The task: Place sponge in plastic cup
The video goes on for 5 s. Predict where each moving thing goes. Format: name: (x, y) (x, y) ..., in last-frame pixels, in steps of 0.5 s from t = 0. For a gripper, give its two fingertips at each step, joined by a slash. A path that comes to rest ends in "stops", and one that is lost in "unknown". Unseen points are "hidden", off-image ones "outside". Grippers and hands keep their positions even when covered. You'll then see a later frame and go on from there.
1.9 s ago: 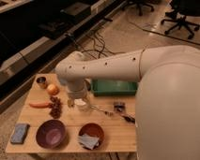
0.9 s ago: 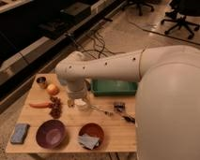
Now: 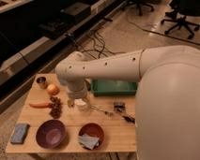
robot's right gripper: (70, 105)/(89, 103) (69, 105)/(88, 103) (45, 103)/(66, 99) (22, 107)/(46, 100) (17, 110)/(42, 102) (17, 110)/(42, 102) (17, 110)/(42, 102) (17, 110)/(42, 102) (15, 110)/(39, 102) (15, 110)/(40, 102) (9, 119)/(33, 109)

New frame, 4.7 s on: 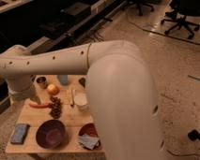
robot's right gripper: (15, 111)/(39, 102) (6, 122)/(30, 111) (7, 122)/(31, 111) (7, 122)/(31, 111) (7, 122)/(31, 111) (7, 122)/(31, 111) (7, 122)/(31, 111) (7, 122)/(31, 111) (7, 122)/(31, 111) (7, 122)/(31, 111) outside/(25, 114)

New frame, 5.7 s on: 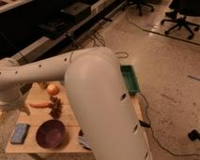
robot's right gripper: (2, 123)/(28, 113) (10, 126)/(33, 116) (11, 125)/(34, 116) (11, 123)/(33, 115) (7, 124)/(28, 115) (6, 124)/(28, 116) (7, 125)/(29, 118) (8, 126)/(30, 120) (8, 127)/(30, 122) (8, 129)/(30, 123) (9, 129)/(31, 124)

